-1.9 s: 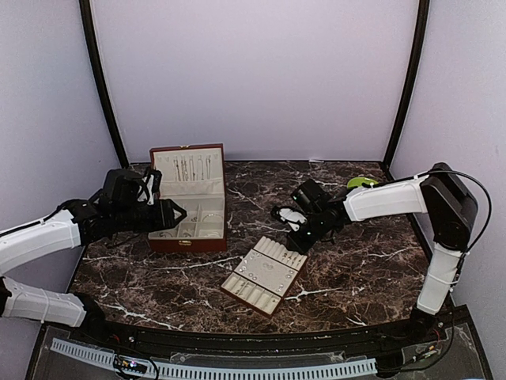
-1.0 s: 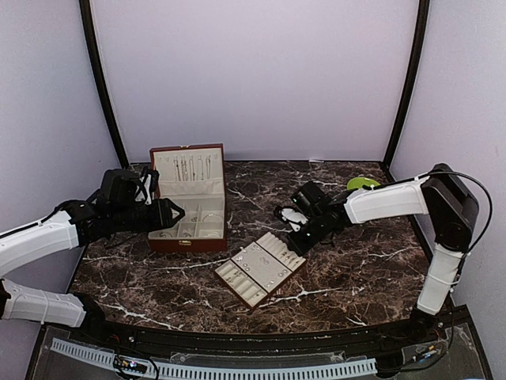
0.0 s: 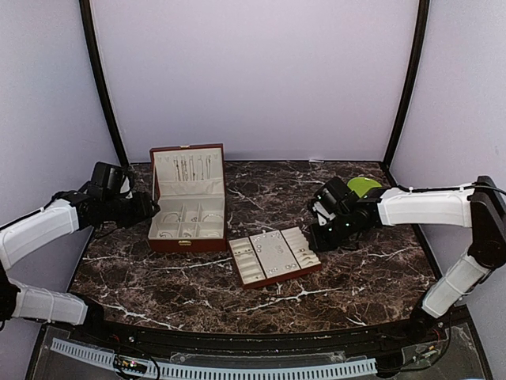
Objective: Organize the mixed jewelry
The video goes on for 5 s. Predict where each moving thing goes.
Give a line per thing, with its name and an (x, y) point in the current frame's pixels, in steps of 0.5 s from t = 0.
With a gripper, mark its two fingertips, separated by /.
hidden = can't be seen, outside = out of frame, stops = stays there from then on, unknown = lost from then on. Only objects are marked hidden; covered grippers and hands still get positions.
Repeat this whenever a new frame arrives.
red-brown jewelry box: (188, 199) (188, 199) (188, 199) (190, 200) (203, 208) (236, 217) (254, 220) stops
cream jewelry tray: (274, 256) (277, 254) (278, 246) (279, 239) (281, 235) (285, 232) (286, 235) (288, 238) (283, 235) (275, 237) (261, 239)
robot's left gripper: (144, 215)/(159, 208) (144, 224)/(159, 217) (152, 228)/(158, 226) (153, 228)/(155, 227) (166, 239)/(169, 239) (197, 251)/(200, 251) (215, 259)/(226, 256) (198, 242)/(218, 235) (153, 204)/(173, 198) (141, 200)/(160, 198) (141, 199)/(160, 198)
robot's right gripper: (311, 247)/(311, 247) (314, 244)/(315, 244) (315, 238)/(315, 238) (316, 232)/(317, 232) (319, 227)/(320, 227) (325, 225)/(325, 225) (325, 228)/(326, 228) (327, 231)/(327, 231) (320, 226)/(321, 226) (314, 229)/(314, 229) (294, 232)/(295, 231)

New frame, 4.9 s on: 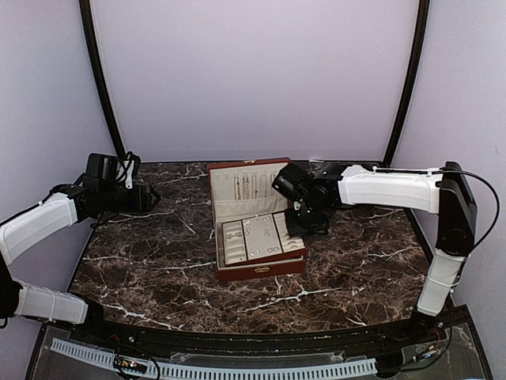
red-brown jewelry box: (254, 220) (249, 219) (249, 219) (249, 219) (249, 219) (249, 219) (251, 227) (253, 239) (254, 244) stops
cream jewelry tray: (263, 239) (253, 239) (253, 240) (253, 240) (253, 240) (253, 240) (253, 240) hidden hidden hidden hidden
robot's left gripper: (141, 199)/(160, 198) (141, 199)/(160, 198) (141, 198)/(160, 197) (162, 186)/(179, 183) (193, 156)/(204, 152) (211, 158)/(219, 154) (220, 177)/(226, 175) (212, 218)/(216, 223) (222, 236)/(235, 239) (238, 247)/(249, 248) (238, 250)/(249, 250)
robot's right gripper: (299, 231)/(300, 231) (288, 234)/(289, 234) (279, 230)/(295, 228) (284, 193)/(317, 193) (286, 160)/(309, 163) (267, 149)/(284, 152) (265, 164)/(276, 168) (282, 207)/(298, 206) (267, 225)/(283, 226) (264, 241)/(276, 243) (264, 243)/(275, 244)

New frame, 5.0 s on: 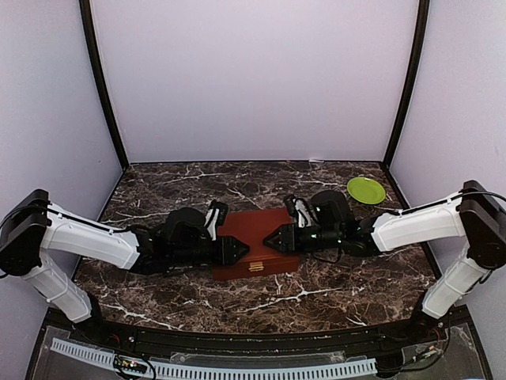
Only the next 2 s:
robot's left gripper: (238, 250)/(249, 250) (242, 202)/(262, 203) (181, 195)/(201, 190) (99, 203)/(122, 195) (103, 210)/(128, 206)
robot's right gripper: (264, 243)/(275, 244) (262, 212)/(286, 214) (322, 189)/(346, 195) (390, 187)/(414, 196) (396, 202)/(420, 210)

